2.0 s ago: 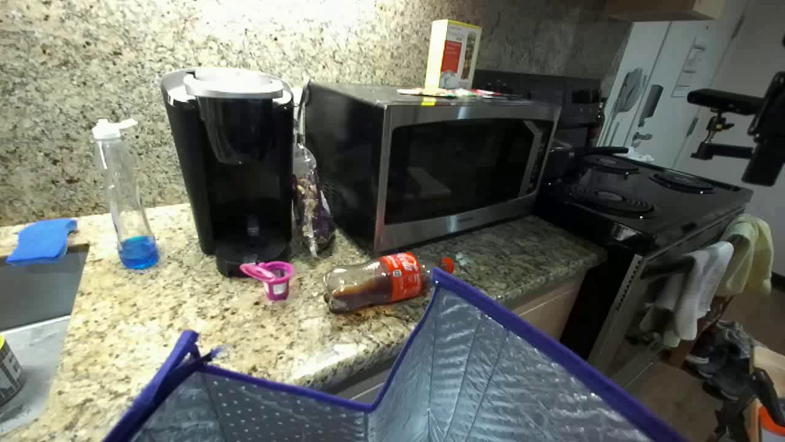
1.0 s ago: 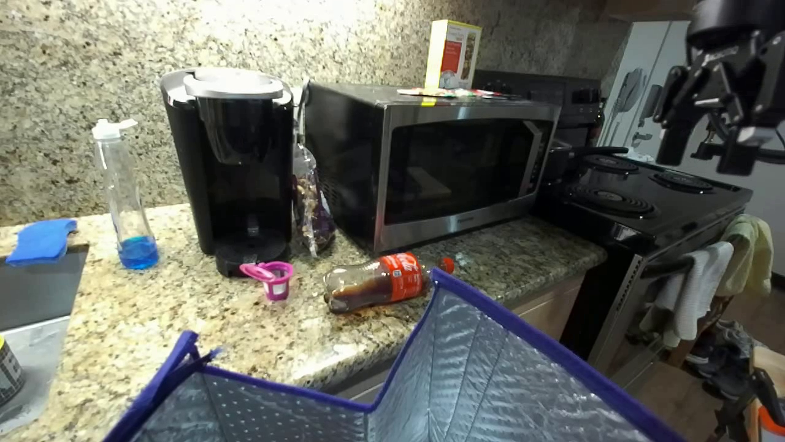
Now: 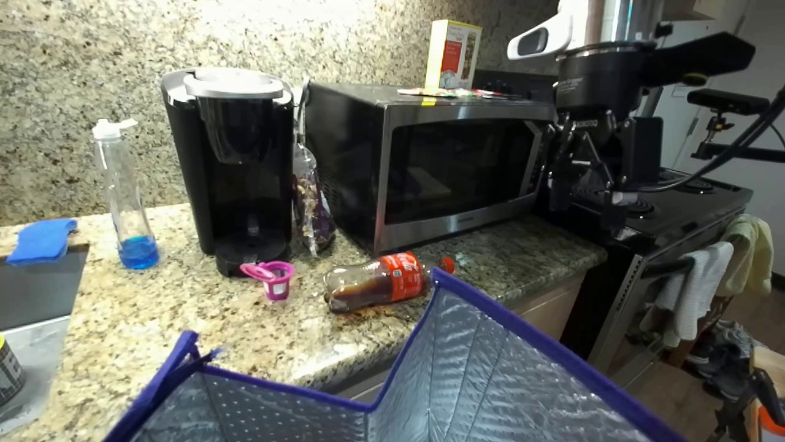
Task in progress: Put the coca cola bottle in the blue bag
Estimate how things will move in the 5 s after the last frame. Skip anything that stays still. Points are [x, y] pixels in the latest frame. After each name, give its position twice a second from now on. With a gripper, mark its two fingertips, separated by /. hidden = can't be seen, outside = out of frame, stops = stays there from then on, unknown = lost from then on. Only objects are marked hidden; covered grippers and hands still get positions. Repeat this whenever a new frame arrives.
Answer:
coca cola bottle: [383, 280] [383, 280] [383, 280] [382, 280] [380, 280] [378, 280] [373, 277] [371, 272] [370, 273] [372, 277] [417, 276]
black two-finger gripper: [557, 210]/[611, 231] [519, 204]/[577, 223] [475, 212]/[525, 228] [450, 226]/[491, 242] [438, 241]/[474, 260] [427, 254]/[455, 276] [426, 262]/[441, 282] [433, 273]/[443, 287] [439, 275]/[448, 289] [441, 273]/[450, 287] [483, 253]/[494, 270]

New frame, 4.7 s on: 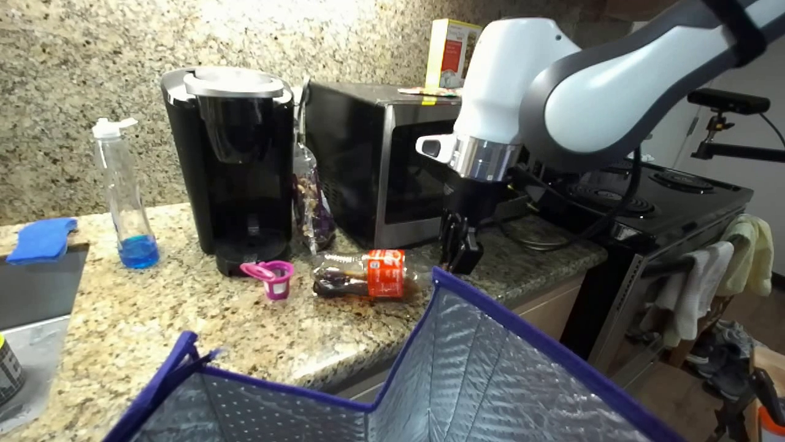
coca cola bottle: [375, 275] [453, 276] [474, 276] [488, 257] [497, 205] [507, 152] [536, 140] [596, 191] [595, 271] [508, 374] [460, 420]
black two-finger gripper: [444, 268]/[454, 282] [516, 240]/[528, 259] [526, 222]/[542, 243] [537, 190]/[557, 212] [558, 128]/[582, 152] [579, 65]/[608, 92] [591, 27]/[623, 56] outside outside [548, 215]/[623, 249] [475, 319]/[519, 348]

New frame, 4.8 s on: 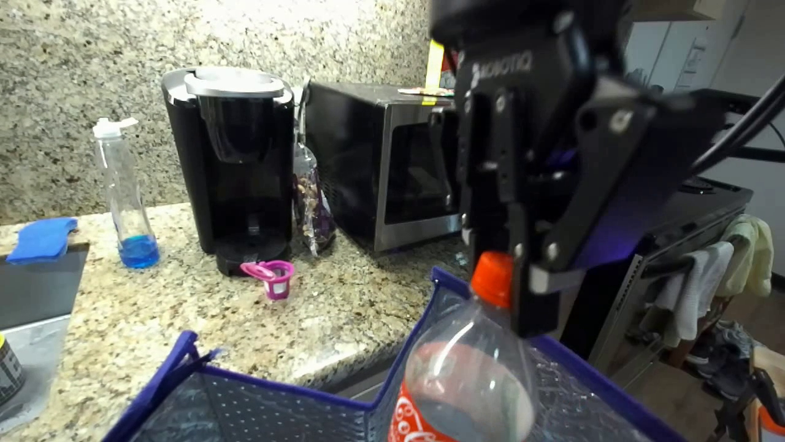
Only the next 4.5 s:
black two-finger gripper: [487, 295]/[534, 329] [457, 356]/[496, 376] [427, 417]/[459, 423] [404, 430]/[462, 441] [403, 362]/[503, 441] [477, 258]/[603, 375] [652, 157]/[761, 242] outside outside outside

